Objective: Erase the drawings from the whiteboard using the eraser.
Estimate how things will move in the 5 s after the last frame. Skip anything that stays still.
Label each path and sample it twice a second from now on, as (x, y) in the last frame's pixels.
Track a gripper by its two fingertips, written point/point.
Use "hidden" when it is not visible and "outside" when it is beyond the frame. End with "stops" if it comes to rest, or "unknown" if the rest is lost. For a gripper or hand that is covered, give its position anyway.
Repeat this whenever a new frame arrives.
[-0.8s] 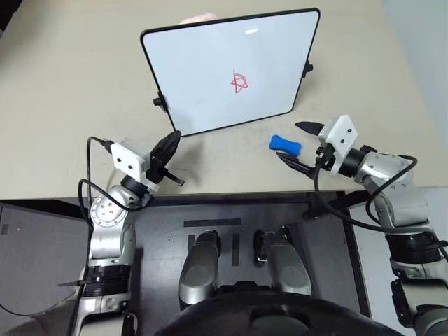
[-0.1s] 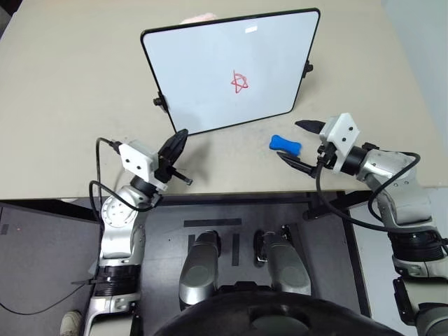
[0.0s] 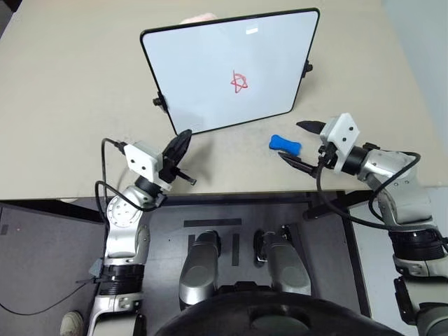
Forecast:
blue bone-shaped eraser: (285, 145) (285, 145) (285, 145) (272, 115) (259, 85) (248, 79) (239, 87) (244, 96) (246, 67) (245, 80) (242, 96)
right gripper: (296, 124)/(278, 153) (300, 119)/(281, 149) (295, 124)/(279, 150) (277, 101)/(266, 119) (259, 77)/(254, 89) (246, 73)/(244, 82) (237, 82)/(235, 90) (243, 91)/(241, 99) (245, 61)/(242, 71) (245, 74)/(242, 83) (241, 89)/(239, 99)

